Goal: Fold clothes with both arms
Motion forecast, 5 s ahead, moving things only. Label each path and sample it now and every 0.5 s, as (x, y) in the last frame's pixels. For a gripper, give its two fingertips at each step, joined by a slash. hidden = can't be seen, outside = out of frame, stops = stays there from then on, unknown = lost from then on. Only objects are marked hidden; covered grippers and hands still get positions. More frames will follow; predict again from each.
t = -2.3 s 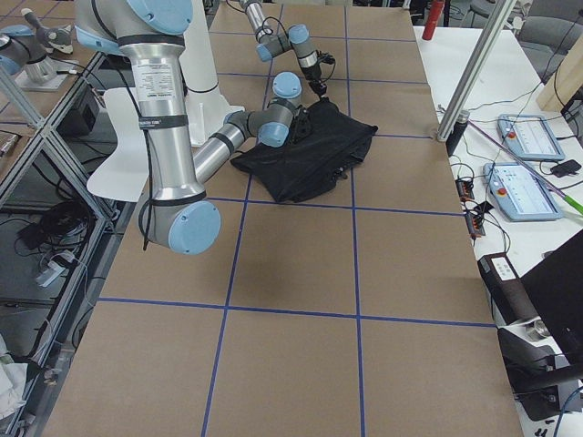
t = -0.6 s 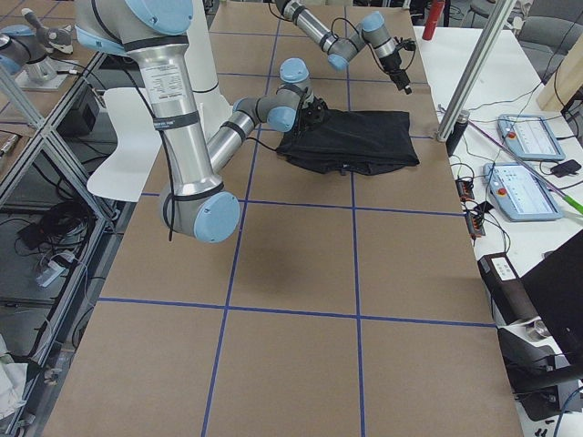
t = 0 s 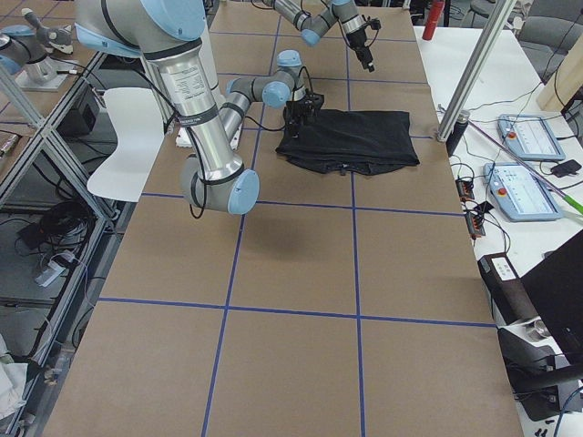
black garment: (349, 142) (349, 142) (349, 142) (346, 143) (342, 145) (338, 146) stops
robot's left gripper: (367, 70)/(372, 73) (358, 65)/(363, 67) (358, 65)/(363, 67) (357, 65)/(362, 68) (357, 66)/(362, 68) (357, 66)/(362, 68) (357, 66)/(363, 68) (357, 65)/(363, 68) (358, 63)/(364, 65) (359, 60)/(364, 61) (359, 59)/(364, 60)
robot's right gripper: (306, 126)/(297, 140) (290, 137)/(291, 144) (288, 142)/(290, 146) (288, 146)/(288, 147) (291, 145)/(291, 145) (273, 163)/(273, 164) (274, 161)/(273, 163) (281, 148)/(272, 160) (289, 146)/(271, 157) (291, 152)/(273, 160) (290, 159)/(273, 165)

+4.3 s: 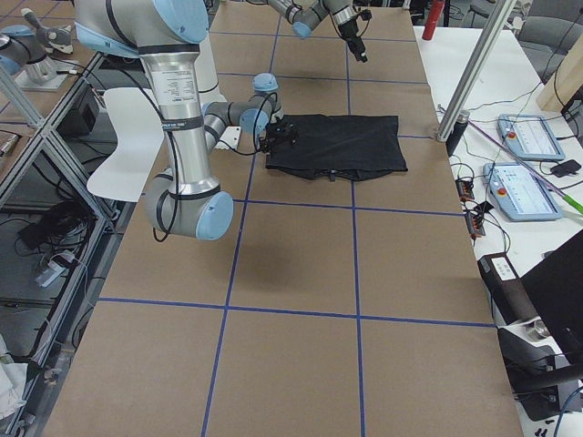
robot's right gripper: (291, 148)/(272, 157) (291, 157)/(273, 164) (290, 160)/(273, 166) (289, 162)/(273, 168) (289, 161)/(273, 168) (289, 162)/(273, 168) (286, 162)/(273, 167) (282, 162)/(274, 165) stops

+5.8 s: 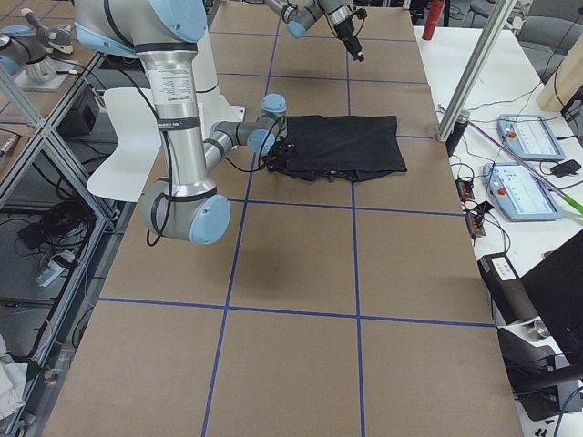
robot's left gripper: (356, 60)/(361, 62) (355, 60)/(360, 61) (355, 60)/(360, 61) (352, 61)/(357, 61) (327, 71)/(335, 68) (292, 90)/(302, 87) (277, 99)/(286, 96) (273, 102)/(281, 100) (271, 106)/(279, 105) (270, 112)/(278, 111) (267, 114)/(274, 114)
robot's right gripper: (284, 166)/(273, 169) (282, 167)/(277, 169) (282, 166)/(281, 166) (284, 162)/(283, 162) (281, 160)/(279, 161) (278, 158)/(277, 159) stops

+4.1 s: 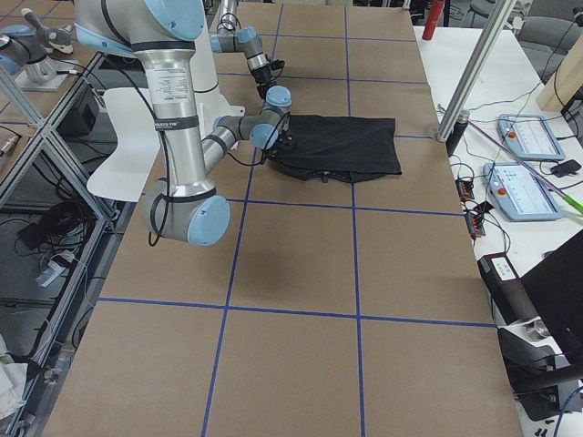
black garment: (333, 147) (333, 147) (333, 147) (333, 147) (333, 147) (331, 147) (324, 146) (317, 146) (324, 146) (331, 147) (336, 149)
robot's left gripper: (271, 108)/(278, 107) (269, 112)/(277, 112) (267, 114)/(273, 114) (267, 115)/(273, 115) (270, 114)/(270, 114) (269, 107)/(269, 107) (267, 91)/(267, 91) (265, 83)/(265, 83) (287, 81)/(287, 81) (319, 85)/(319, 85) (353, 100)/(354, 100)
robot's right gripper: (276, 158)/(275, 158) (276, 157)/(275, 158) (276, 157)/(275, 158) (276, 157)/(275, 158) (276, 157)/(275, 157) (275, 153)/(274, 153) (267, 143)/(265, 143) (261, 133)/(259, 134) (284, 137)/(282, 138) (318, 142)/(316, 143) (354, 159)/(353, 159)

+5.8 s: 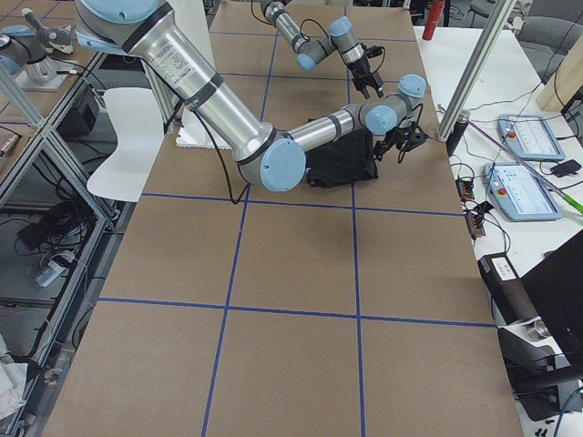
robot's left gripper: (368, 99)/(380, 97) (359, 76)/(365, 76) (347, 39)/(344, 44) (341, 3)/(332, 12) outside outside stops
robot's right gripper: (396, 150)/(379, 160) (402, 172)/(389, 187) (396, 214)/(389, 236) (369, 257)/(366, 285) (335, 280)/(333, 311) (325, 284)/(326, 316) (325, 280)/(328, 312) (324, 278)/(326, 309) (325, 270)/(326, 301) stops

